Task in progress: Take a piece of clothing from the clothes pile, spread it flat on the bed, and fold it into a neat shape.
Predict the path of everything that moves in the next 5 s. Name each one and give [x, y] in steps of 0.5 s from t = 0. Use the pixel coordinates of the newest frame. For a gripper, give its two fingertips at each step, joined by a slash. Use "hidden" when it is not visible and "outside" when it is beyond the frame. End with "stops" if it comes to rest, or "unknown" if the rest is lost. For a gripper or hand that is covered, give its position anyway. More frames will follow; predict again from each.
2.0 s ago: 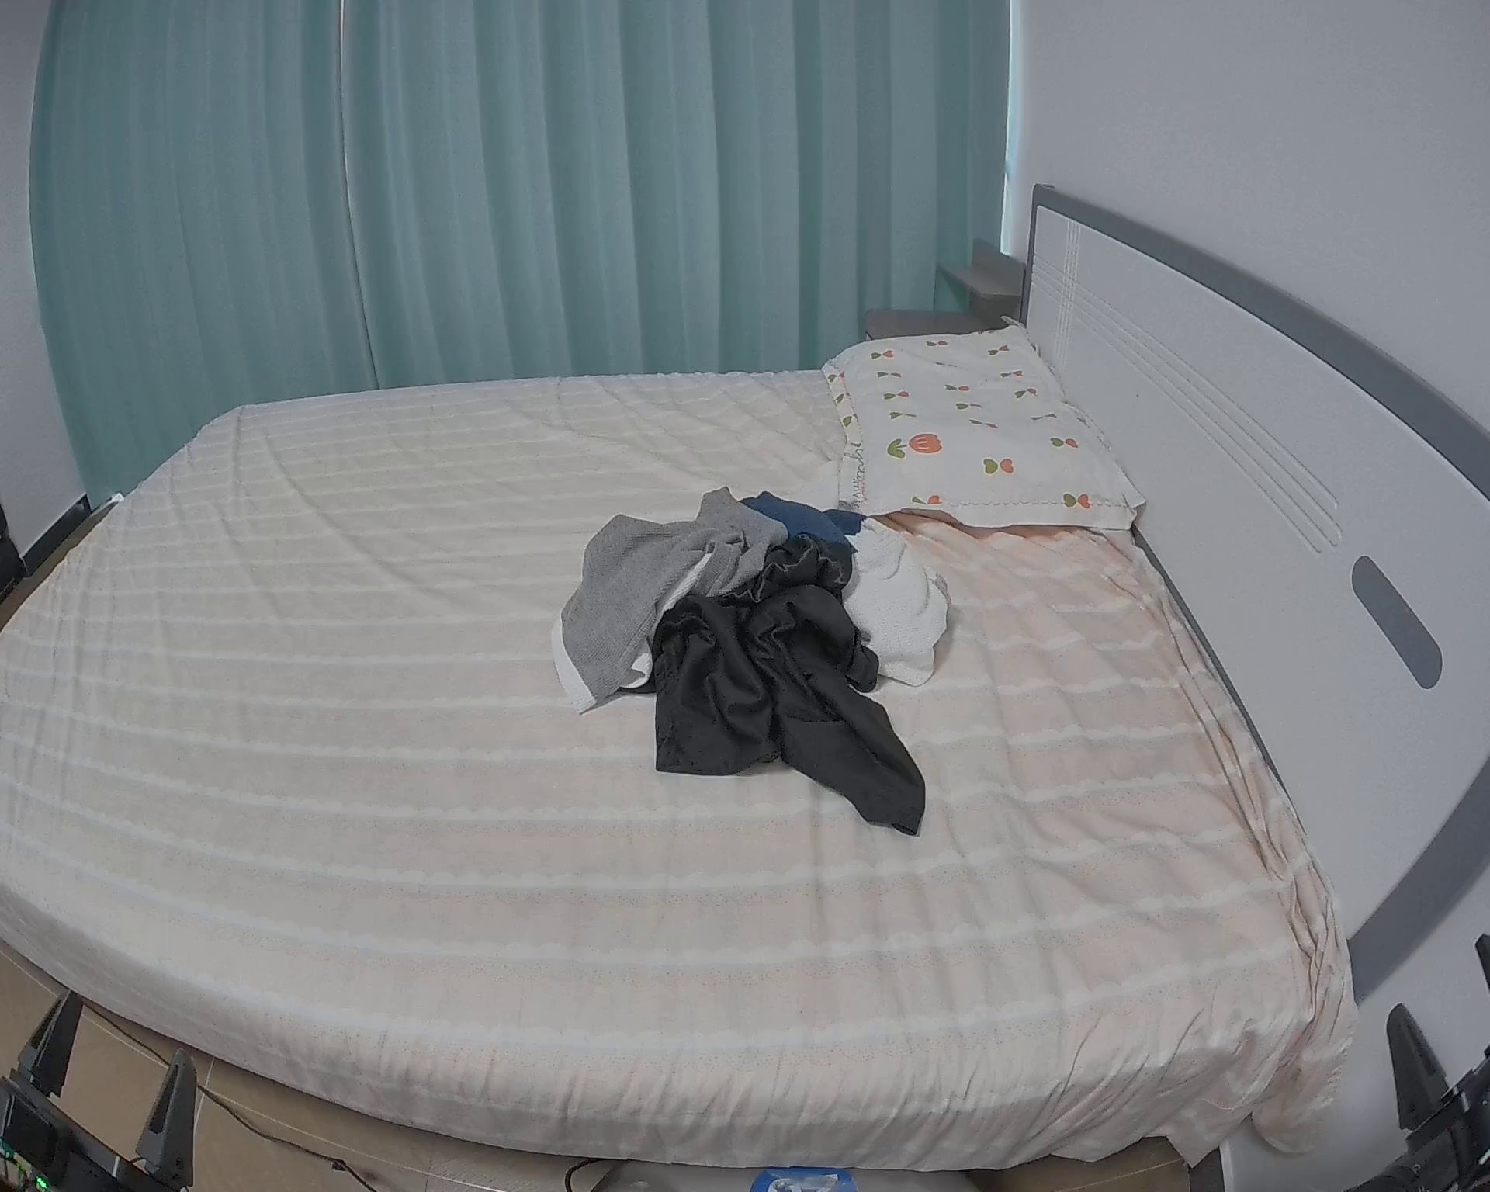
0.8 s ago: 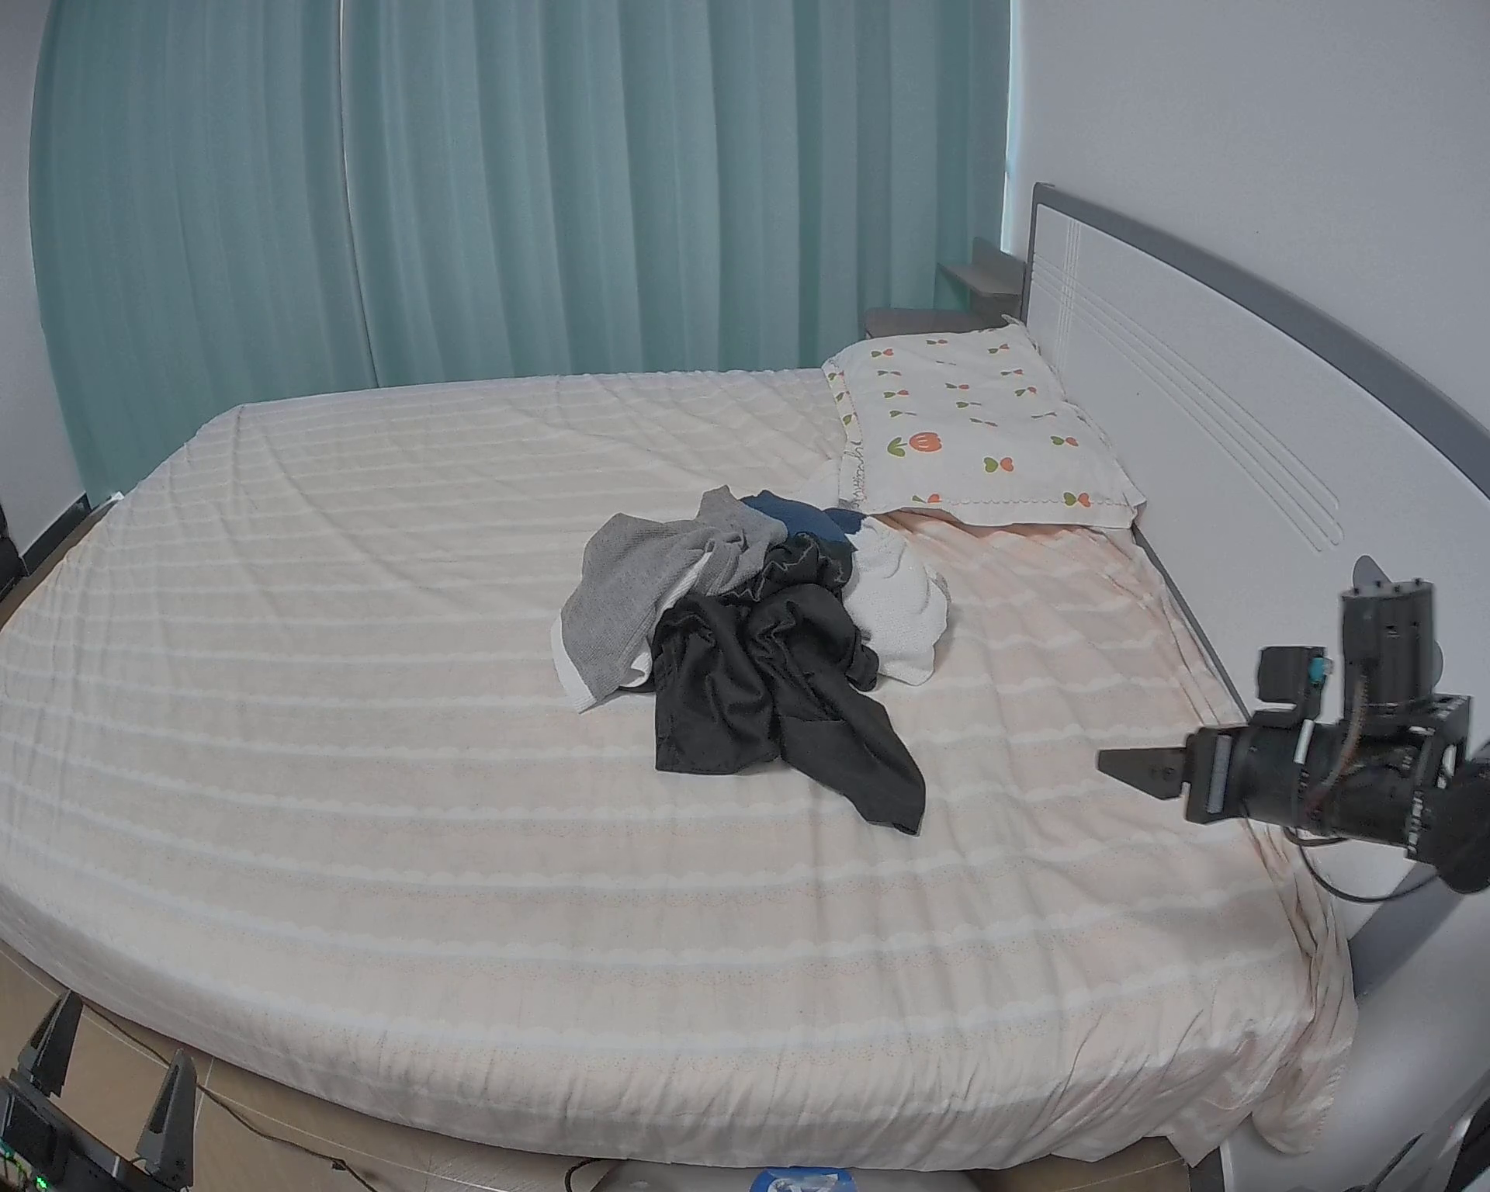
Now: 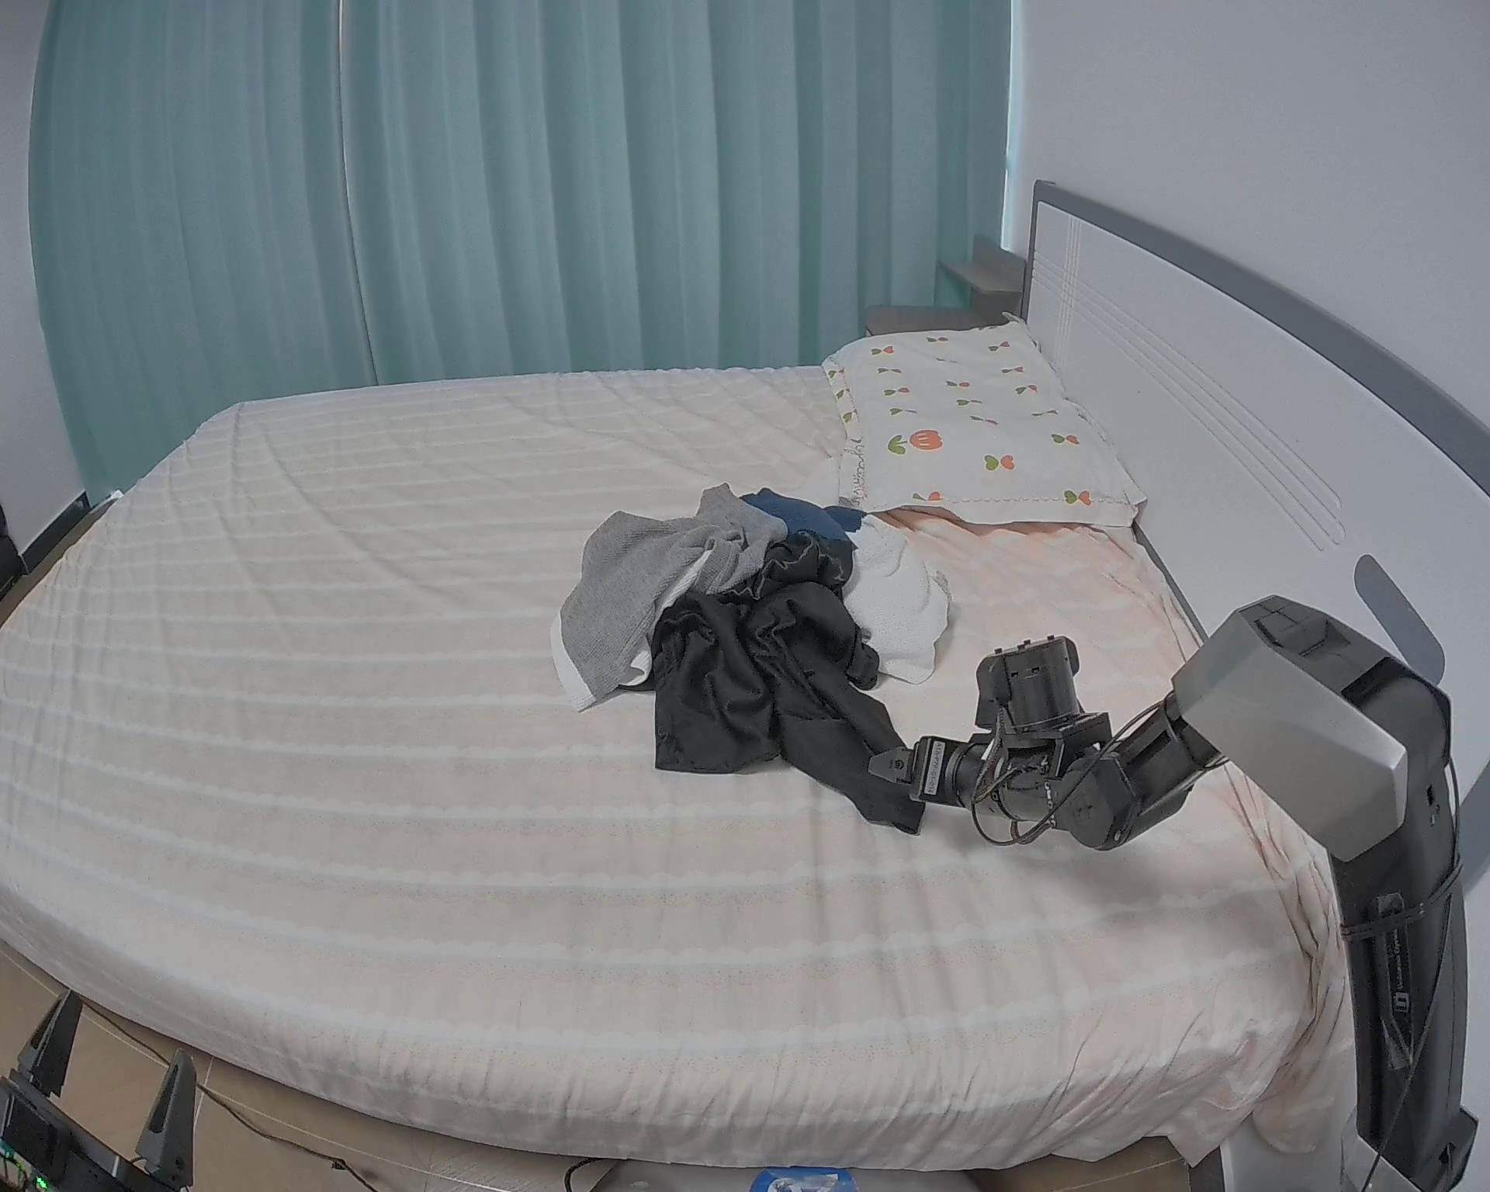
black T-shirt: [778, 696] [778, 696] [778, 694] [784, 698] [805, 732] [832, 785] [824, 801] [827, 799] [829, 794] [834, 789] [834, 782]
robot's left gripper: [76, 995]/[182, 1053] [76, 995]/[182, 1053] [77, 995]/[182, 1053] [76, 995]/[182, 1053] [76, 995]/[182, 1053] [77, 994]/[187, 1058] [55, 962]/[156, 1035] [136, 887]/[244, 953] [333, 856]/[450, 924] [525, 796]/[656, 842] [628, 820]/[756, 861]
robot's right gripper: [881, 754]/[968, 772] [838, 749]/[923, 766] [862, 756]/[875, 758] [883, 745]/[888, 747] [937, 797]/[942, 799] [980, 853]/[984, 854] [966, 881]/[970, 881] [973, 864]/[978, 865] [981, 847]/[985, 848] [997, 824]/[1001, 826] [1011, 796]/[1015, 797]

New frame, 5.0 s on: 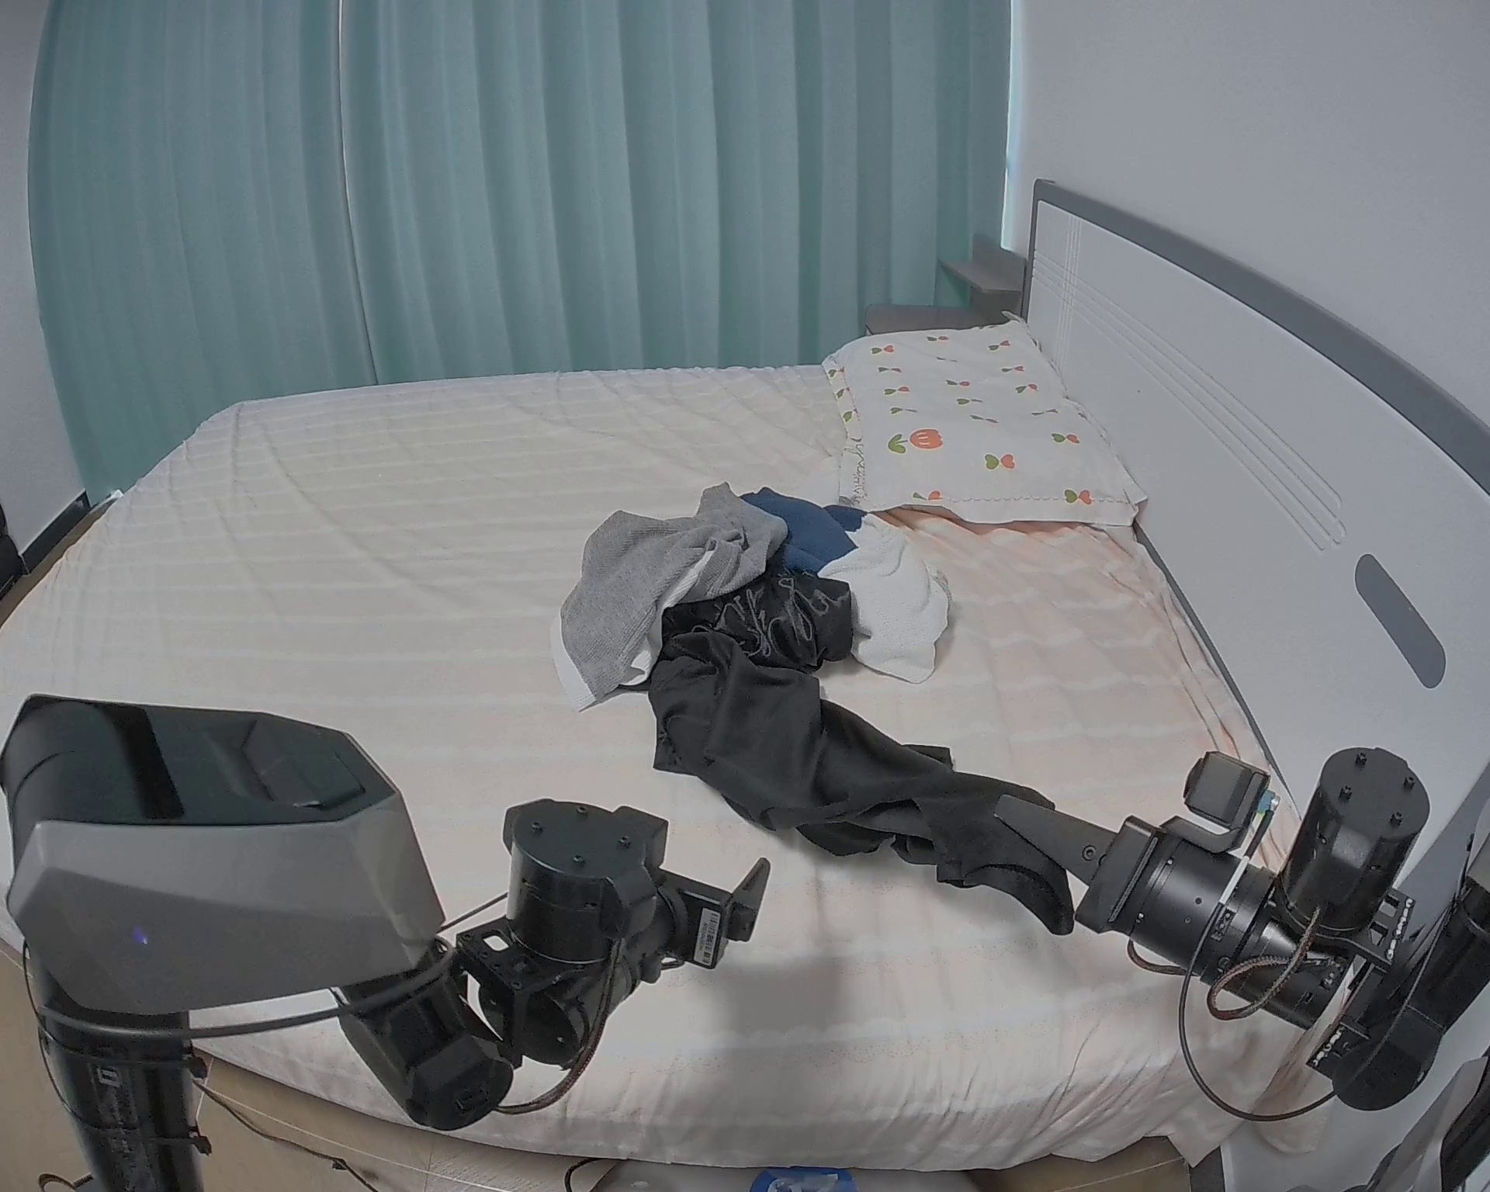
black T-shirt: [834, 782] [834, 785] [868, 774] [902, 763] [936, 752] [942, 742] [949, 745] [956, 752] [961, 757] [962, 743] [966, 720]
robot's left gripper: [628, 820]/[756, 861] [675, 808]/[803, 844] [670, 782]/[796, 808] [611, 755]/[733, 771] [624, 720]/[742, 727] [663, 758]/[771, 754] [713, 758]/[719, 758] [669, 731]/[675, 731] [724, 841]/[730, 841] [744, 876]/[750, 876] [750, 857]/[769, 857]
robot's right gripper: [1011, 796]/[1015, 797] [1008, 799]/[1012, 800] [1054, 750]/[1056, 751] [1035, 695]/[1039, 696] [1068, 446]/[1072, 450] [1076, 417]/[1080, 421] [1073, 470]/[1077, 474] [1080, 474]/[1084, 478] [1134, 440]/[1138, 444] [1129, 392]/[1132, 396] [1110, 382]/[1113, 386]

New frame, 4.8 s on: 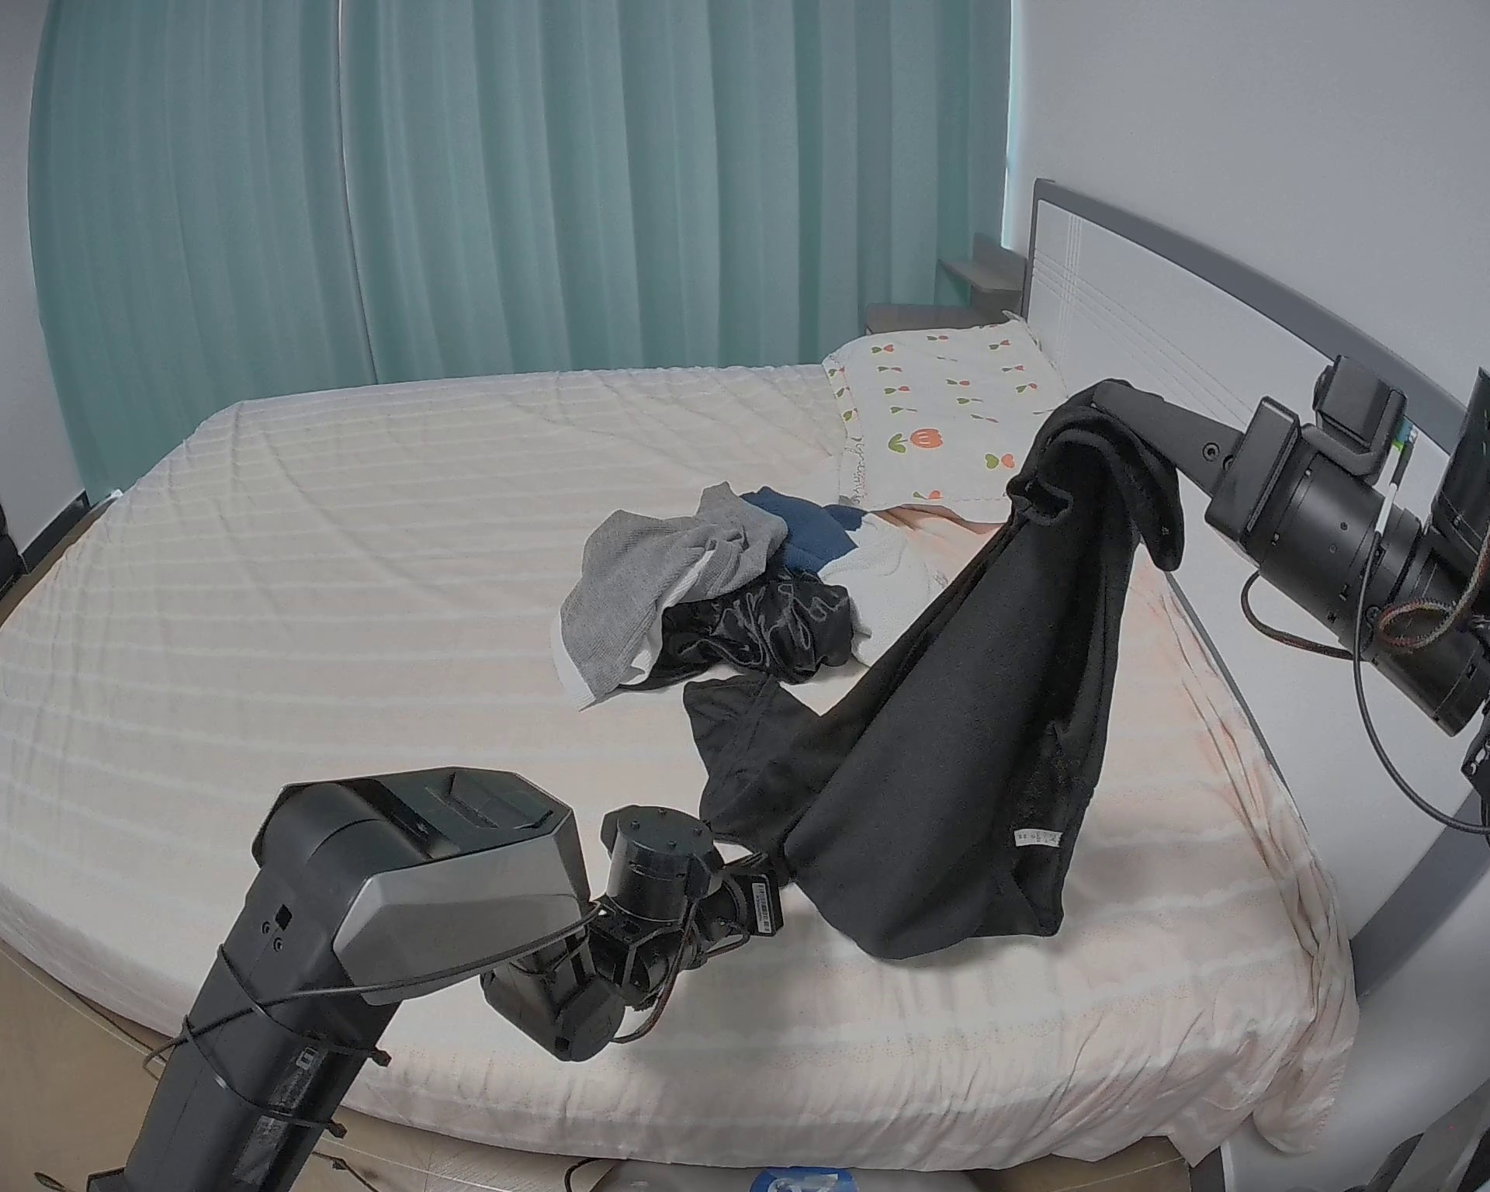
black T-shirt: [964, 722] [968, 717] [963, 725] [948, 738] [947, 720] [959, 690] [961, 680] [944, 709] [914, 741] [885, 773] [854, 817]
robot's left gripper: [757, 857]/[763, 857] [707, 855]/[805, 855] [684, 837]/[790, 838] [680, 769]/[792, 764] [709, 808]/[821, 809] [726, 828]/[833, 827] [724, 812]/[823, 795] [696, 779]/[703, 778] [600, 664]/[607, 661] [585, 641]/[593, 637] [594, 699]/[601, 695]
robot's right gripper: [1114, 383]/[1118, 387] [1112, 376]/[1115, 380] [1119, 369]/[1122, 374] [1078, 422]/[1082, 425] [1071, 359]/[1075, 363] [1078, 325]/[1082, 330] [1076, 315]/[1080, 320] [1076, 361]/[1080, 366] [1078, 400]/[1082, 404] [1061, 523]/[1065, 526] [1021, 641]/[1025, 644]

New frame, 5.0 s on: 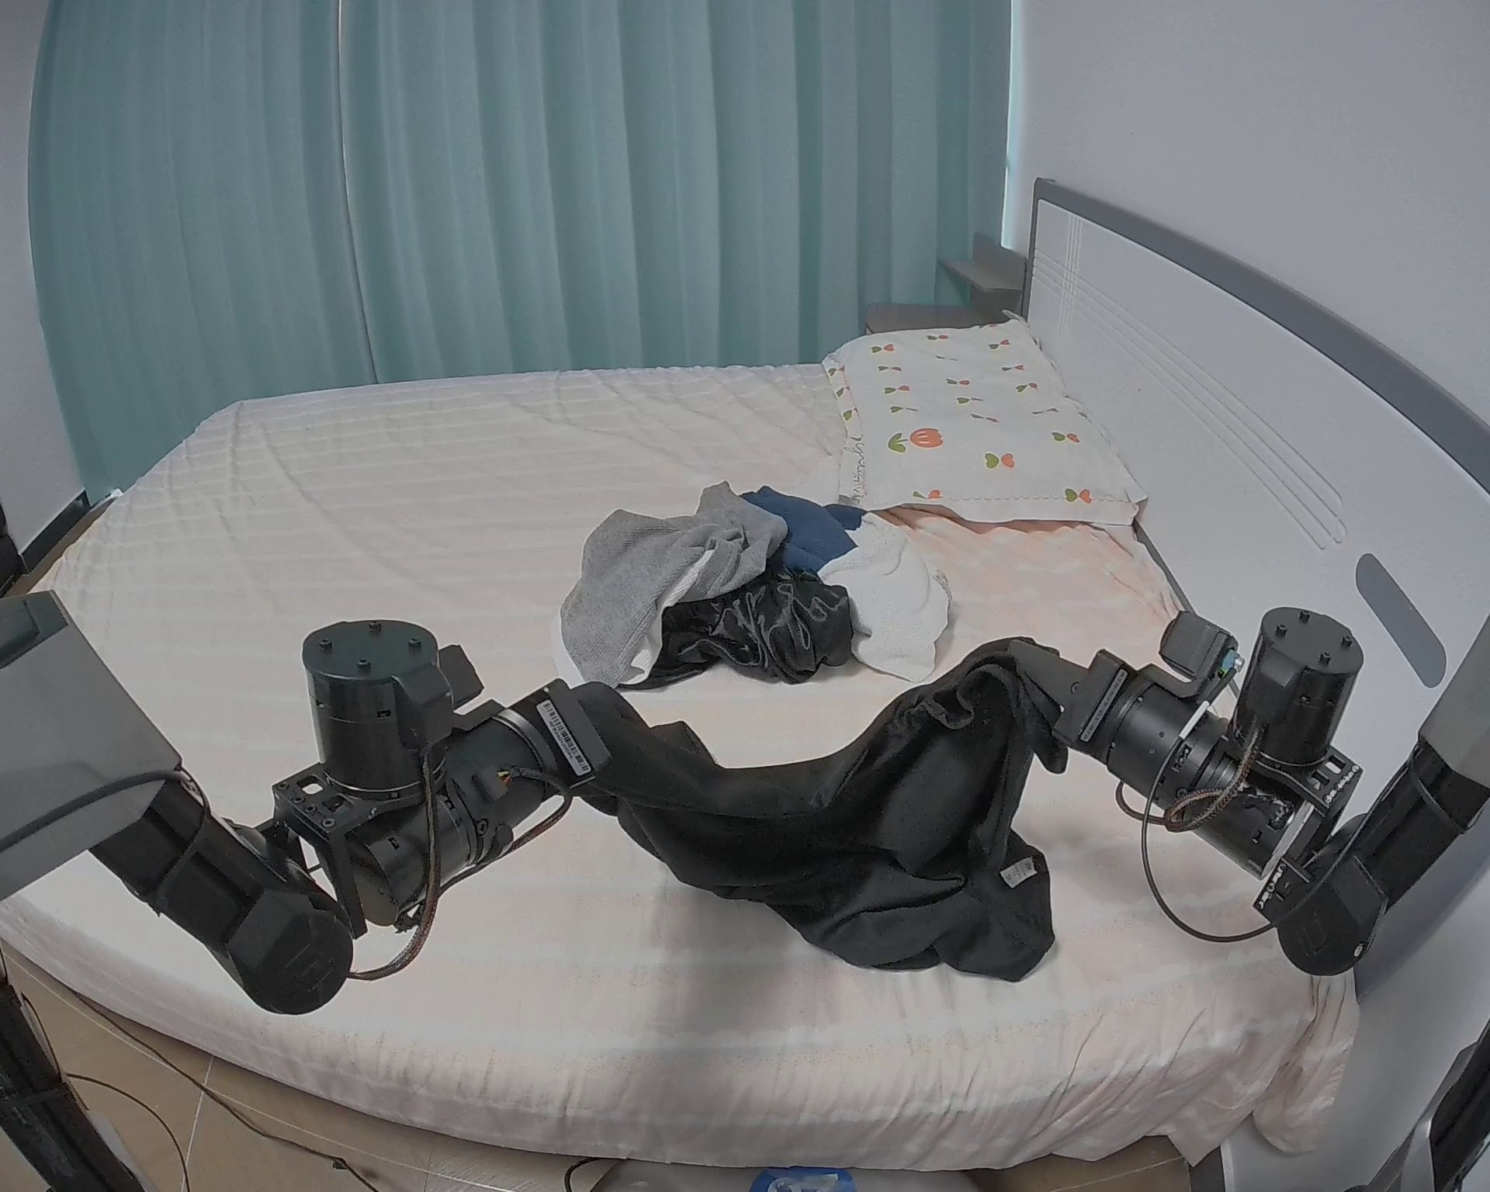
black T-shirt: [854, 817] [850, 799] [859, 795] [868, 791] [875, 788] [879, 791] [876, 793] [872, 792] [873, 797] [880, 813] [868, 802]
robot's left gripper: [594, 699]/[601, 695] [596, 724]/[603, 721] [596, 727]/[604, 724] [573, 709]/[581, 705] [543, 676]/[551, 671] [539, 687]/[547, 682] [524, 682]/[533, 677] [534, 686]/[543, 681] [542, 692]/[550, 688] [553, 705]/[561, 701] [567, 717]/[576, 713]
robot's right gripper: [1021, 641]/[1025, 644] [1025, 656]/[1030, 659] [1025, 659]/[1030, 661] [1041, 638]/[1046, 641] [1050, 596]/[1055, 599] [1055, 581]/[1060, 584] [1055, 574]/[1060, 577] [1040, 573]/[1045, 576] [1032, 564]/[1037, 567] [1030, 583]/[1035, 586] [1018, 615]/[1023, 616]

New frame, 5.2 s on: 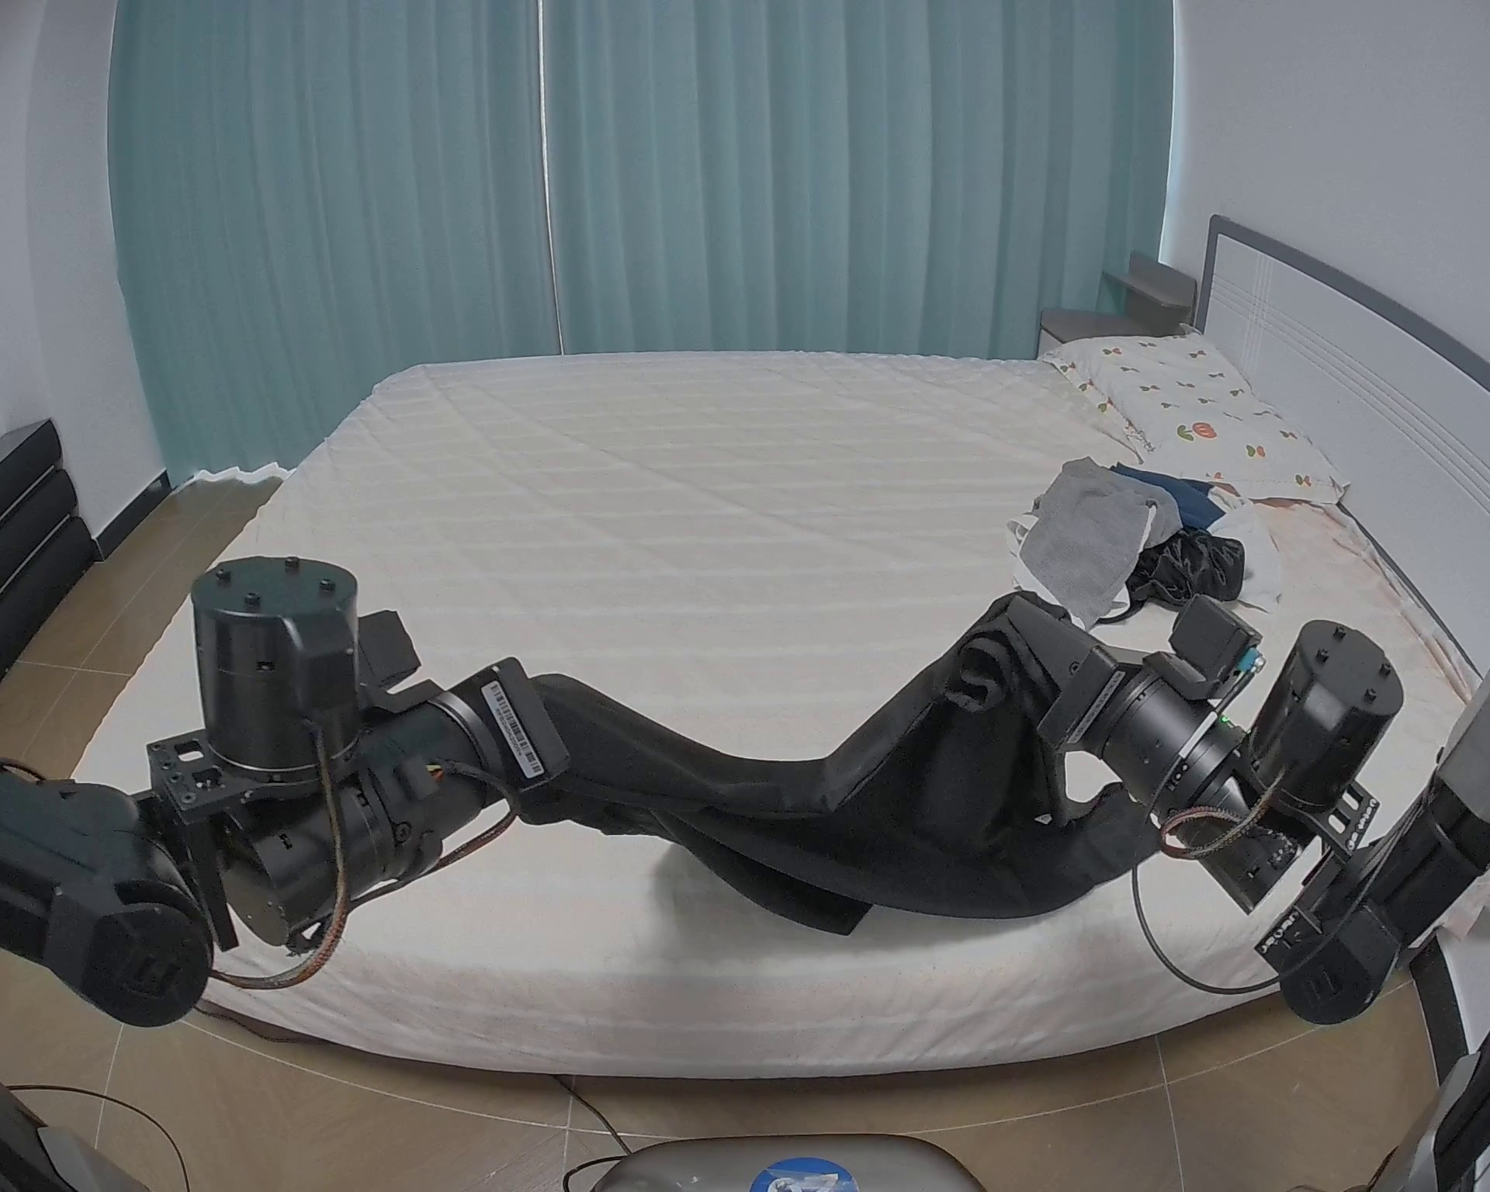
black T-shirt: [857, 789] [805, 717] [823, 615] [838, 663] [836, 716] [826, 770] [819, 807] [815, 817] stops
robot's left gripper: [556, 696]/[564, 692] [491, 571]/[500, 564] [511, 480]/[518, 472] [537, 528]/[543, 522] [566, 569]/[571, 564] [580, 626]/[593, 615] [541, 695]/[612, 637] [505, 715]/[570, 652] [498, 704]/[548, 624] [499, 783]/[556, 703] [514, 872]/[572, 793]
robot's right gripper: [1025, 599]/[1030, 601] [1141, 398]/[1146, 401] [1181, 269]/[1186, 273] [1105, 333]/[1111, 336] [1070, 392]/[1075, 394] [1049, 519]/[1061, 523] [1026, 605]/[1096, 635] [1064, 655]/[1126, 697] [1076, 744]/[1134, 791] [1074, 789]/[1133, 838] [1084, 844]/[1143, 890]

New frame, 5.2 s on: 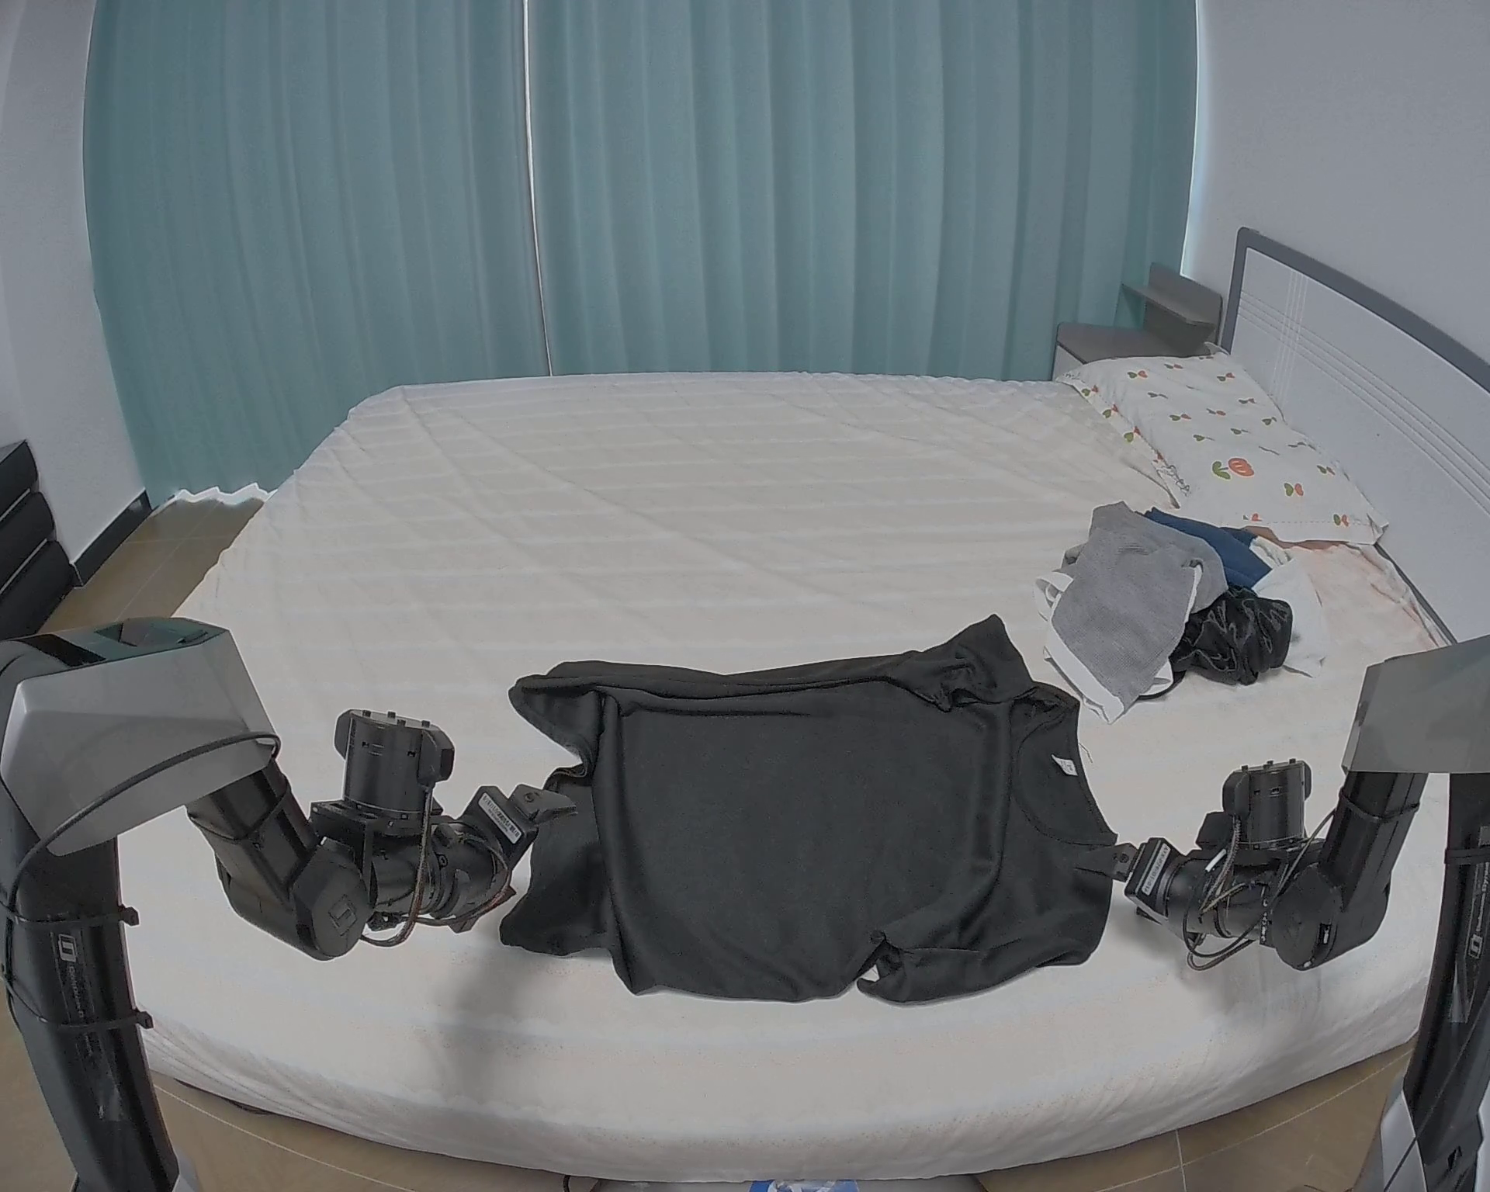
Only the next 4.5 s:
black T-shirt: [812, 819] [813, 819] [817, 814] [819, 810] [819, 810] [824, 805] [828, 790] stops
robot's left gripper: [512, 886]/[570, 807] [511, 877]/[570, 799] [506, 902]/[579, 838] [511, 946]/[597, 901] [501, 937]/[591, 895] [540, 899]/[545, 896] [495, 802]/[499, 798] [483, 802]/[486, 798] [475, 809]/[478, 805] [475, 815]/[479, 811]
robot's right gripper: [1083, 855]/[1142, 901] [1091, 865]/[1101, 871] [1149, 790]/[1152, 793] [1166, 774]/[1168, 777] [1163, 781]/[1165, 784] [1161, 776]/[1163, 778] [1160, 758]/[1163, 760] [1133, 731]/[1171, 774] [1123, 790]/[1170, 833] [1028, 857]/[1087, 888]

